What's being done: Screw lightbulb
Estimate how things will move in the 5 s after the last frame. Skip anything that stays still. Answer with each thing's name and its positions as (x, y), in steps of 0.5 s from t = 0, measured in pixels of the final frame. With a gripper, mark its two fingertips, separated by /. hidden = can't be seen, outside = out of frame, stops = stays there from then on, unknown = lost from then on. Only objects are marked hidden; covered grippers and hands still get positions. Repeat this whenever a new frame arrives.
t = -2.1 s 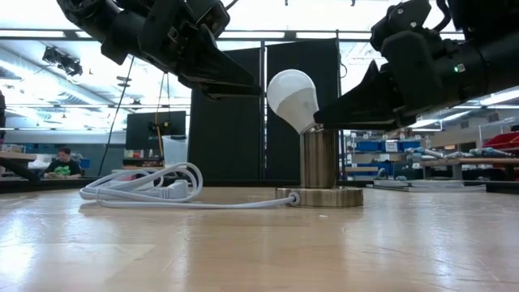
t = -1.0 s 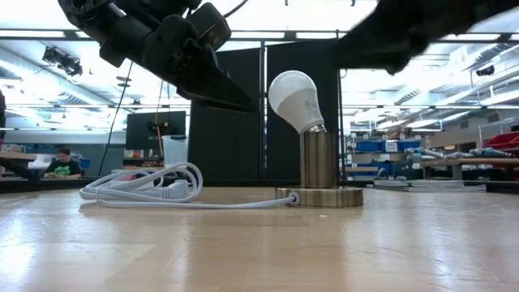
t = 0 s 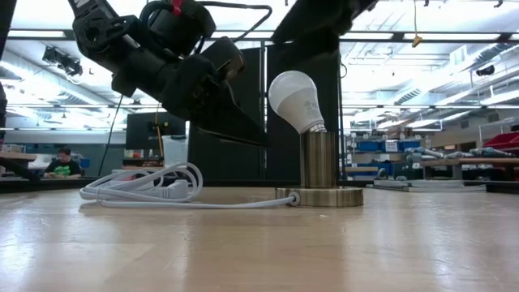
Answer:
white lightbulb: (295, 101) (295, 101) (295, 101) (295, 101) (295, 101) (296, 101) (297, 101) (302, 101) (310, 99) (310, 89) (315, 84)
brass lamp base with white cord: (319, 174) (319, 174) (319, 174) (319, 174) (319, 174) (319, 174) (319, 174) (324, 174) (332, 174) stops
robot's left gripper: (269, 145)/(267, 141) (256, 156)/(252, 153) (213, 140)/(209, 136) (201, 128)/(199, 125) (198, 130)/(195, 127) (199, 129)/(196, 125) (200, 127)/(197, 123) (200, 128)/(197, 124) stops
robot's right gripper: (275, 39)/(277, 63) (270, 57)/(269, 76) (270, 57)/(266, 76) (275, 81)/(269, 96) (275, 86)/(270, 102) (273, 85)/(268, 101) (289, 91)/(282, 106) (296, 93)/(289, 106) (308, 92)/(300, 106) (306, 74)/(300, 88) (310, 64)/(305, 72)

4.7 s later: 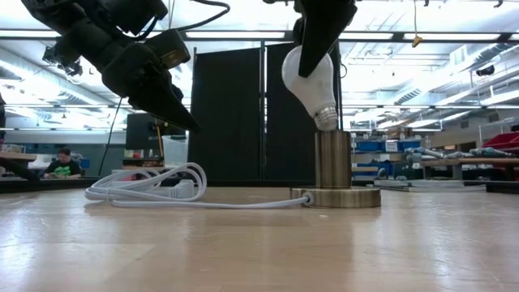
white lightbulb: (310, 84) (318, 84) (327, 85) (330, 86) (330, 84) (341, 80) stops
brass lamp base with white cord: (334, 174) (335, 174) (335, 174) (337, 174) (343, 174) (348, 174) (349, 174) (350, 174) (350, 174) (344, 174) (343, 174)
robot's left gripper: (197, 130)/(194, 127) (197, 130)/(193, 126) (222, 119)/(218, 111) (271, 136)/(270, 129) (322, 159)/(329, 155) (322, 157)/(332, 153) (321, 153)/(336, 153) (337, 147)/(357, 144) (342, 153)/(361, 153) (339, 151)/(358, 150) (339, 161)/(351, 162)
robot's right gripper: (307, 70)/(301, 82) (317, 76)/(312, 82) (322, 67)/(319, 79) (322, 76)/(319, 85) (324, 72)/(320, 83) (336, 71)/(332, 80) (335, 70)/(332, 79) stops

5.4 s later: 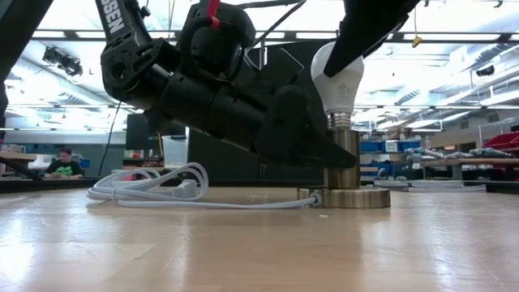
white lightbulb: (337, 84) (341, 92) (343, 97) (343, 97) (342, 96) (342, 96) (342, 96) (342, 96) (342, 96) (342, 96) (345, 92)
robot's right gripper: (330, 73)/(329, 79) (337, 95)/(333, 99) (327, 95)/(335, 109) (316, 87)/(322, 102) (318, 74)/(320, 92) (326, 23)/(325, 52) (401, 67)/(394, 84) (375, 116)/(370, 130) (348, 112)/(347, 124) (340, 127)/(343, 135) (343, 128)/(336, 133)

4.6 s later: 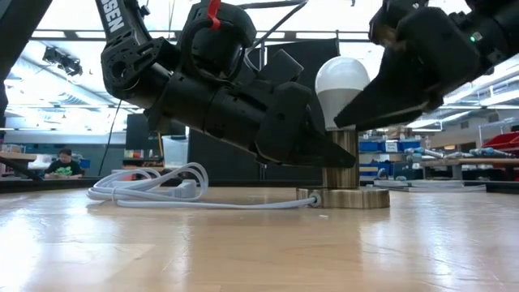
white lightbulb: (342, 96) (346, 90) (350, 80) (351, 74) (352, 72) (353, 71) (353, 70) (353, 69) (354, 72) stops
brass lamp base with white cord: (343, 174) (347, 174) (352, 174) stops
robot's left gripper: (337, 166)/(349, 167) (345, 167)/(354, 167) (354, 168)/(356, 165) (356, 167)/(355, 163) (356, 166)/(356, 161) (357, 163)/(357, 158) (357, 162)/(357, 157) (357, 162)/(358, 155) (356, 164)/(359, 159) stops
robot's right gripper: (336, 123)/(339, 130) (346, 130)/(336, 135) (375, 132)/(341, 136) (396, 154)/(355, 156) (399, 109)/(357, 119) (391, 109)/(348, 117) (381, 90)/(336, 104) (363, 85)/(322, 98) (355, 90)/(321, 101) (349, 98)/(318, 108) (347, 103)/(324, 110)

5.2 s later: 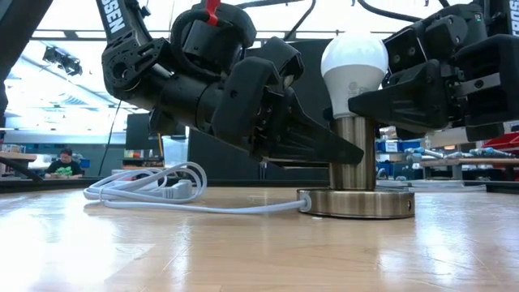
white lightbulb: (354, 76) (345, 83) (337, 90) (337, 95) (331, 97) (332, 98) (333, 99) (335, 98) (338, 94) (340, 92) (342, 90)
brass lamp base with white cord: (354, 174) (351, 174) (345, 174) (341, 174) (337, 174) (336, 174) (336, 174) (339, 174) (343, 174) stops
robot's left gripper: (355, 165)/(358, 160) (347, 168)/(356, 166) (338, 169)/(351, 166) (332, 169)/(347, 166) (329, 169)/(345, 166) (328, 168)/(344, 165) (329, 167)/(345, 164) (337, 168)/(351, 166) (337, 170)/(351, 167) (341, 170)/(354, 166) (343, 170)/(355, 166)
robot's right gripper: (348, 106)/(325, 113) (337, 113)/(319, 120) (328, 120)/(319, 125) (323, 123)/(320, 128) (313, 125)/(318, 130) (310, 126)/(321, 129) (317, 122)/(331, 129) (373, 125)/(361, 135) (371, 115)/(357, 129) (361, 108)/(354, 128) (374, 117)/(360, 137)

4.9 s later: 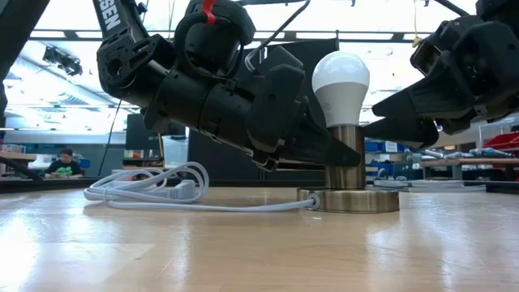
white lightbulb: (341, 90) (342, 88) (344, 85) (345, 83) (345, 82) (346, 80) (350, 75) (346, 80) (346, 82) (347, 79) (349, 76)
robot's right gripper: (371, 111)/(358, 132) (386, 120)/(364, 139) (391, 127)/(366, 143) (395, 109)/(353, 129) (380, 95)/(340, 117) (379, 83)/(335, 108) (393, 76)/(343, 105) (428, 81)/(365, 115) (413, 108)/(367, 134) (372, 93)/(342, 114) (397, 85)/(352, 113)

